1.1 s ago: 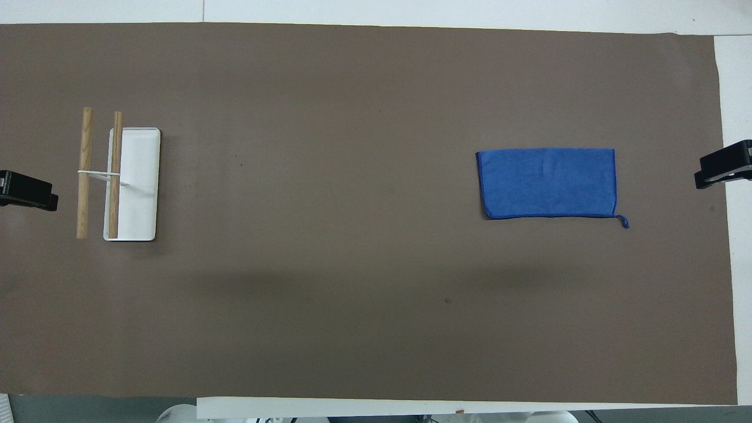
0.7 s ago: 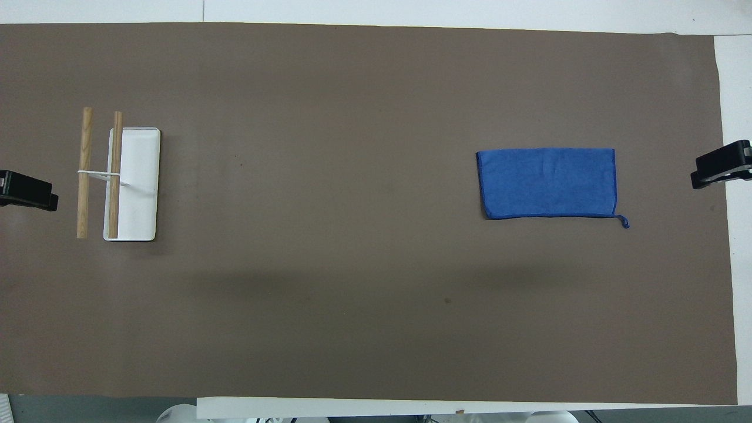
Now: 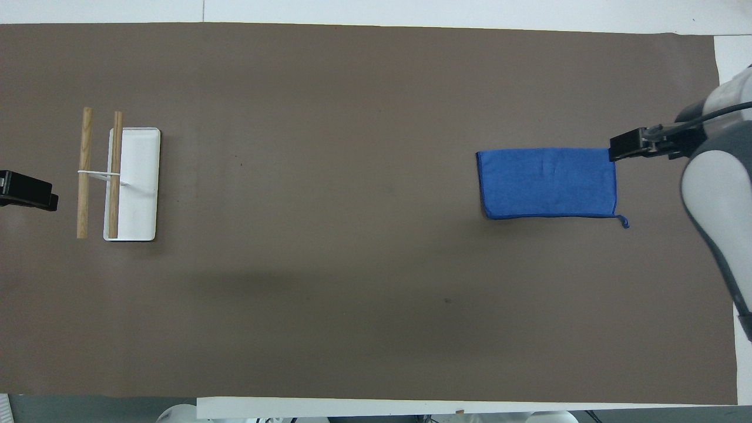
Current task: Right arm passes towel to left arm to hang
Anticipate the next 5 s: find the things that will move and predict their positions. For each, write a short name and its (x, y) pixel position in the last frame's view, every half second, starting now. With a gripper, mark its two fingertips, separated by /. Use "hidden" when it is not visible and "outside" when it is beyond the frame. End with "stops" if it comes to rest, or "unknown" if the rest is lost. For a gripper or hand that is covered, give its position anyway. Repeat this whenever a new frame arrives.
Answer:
blue towel: (548, 183) (548, 183) (548, 183) (547, 183) (540, 183) (479, 180) (374, 177) (287, 181) stops
robot's left gripper: (48, 202)/outside (48, 202)/outside (48, 202)/outside (48, 202)/outside (48, 202)/outside (32, 200)/outside (155, 173)/(98, 197) (241, 153)/(208, 194) (259, 149)/(237, 189) (272, 161)/(256, 198) (268, 177)/(260, 202)
robot's right gripper: (667, 154)/(611, 156) (582, 174)/(539, 176) (568, 186)/(532, 188) (562, 191)/(532, 193) (547, 192)/(545, 192) (508, 170)/(507, 170) (375, 158)/(374, 157) (304, 159)/(303, 157) (299, 161)/(298, 159) stops

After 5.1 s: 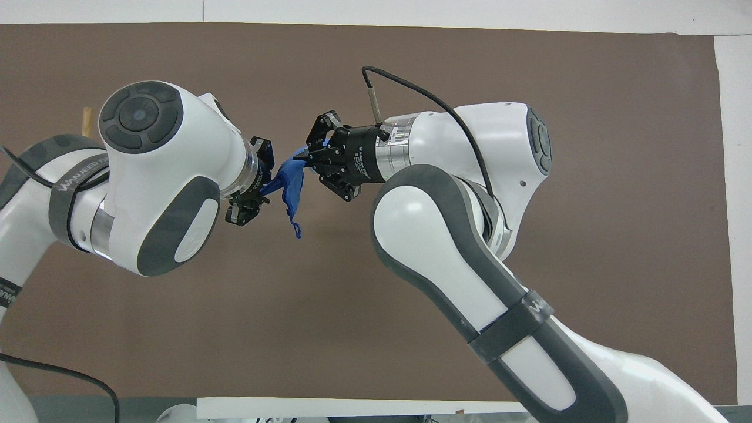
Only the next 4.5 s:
blue towel: (289, 182) (283, 174) (268, 162) (171, 148) (113, 160) (96, 168) (95, 170) (102, 172) (110, 172) (110, 172)
robot's left gripper: (267, 180)/(261, 199) (254, 164)/(254, 166) (239, 144)/(238, 146) (132, 128)/(131, 130) (44, 146)/(43, 148) outside outside (4, 173)/outside (54, 151)/(17, 196) (23, 171)/outside
robot's right gripper: (297, 162)/(297, 160) (296, 164)/(295, 160) (357, 162)/(329, 135) (535, 138)/(486, 133) (739, 164)/(669, 168) outside/(707, 187) outside/(687, 185) (744, 193)/(677, 198) (748, 196)/(681, 201) outside/(686, 188)

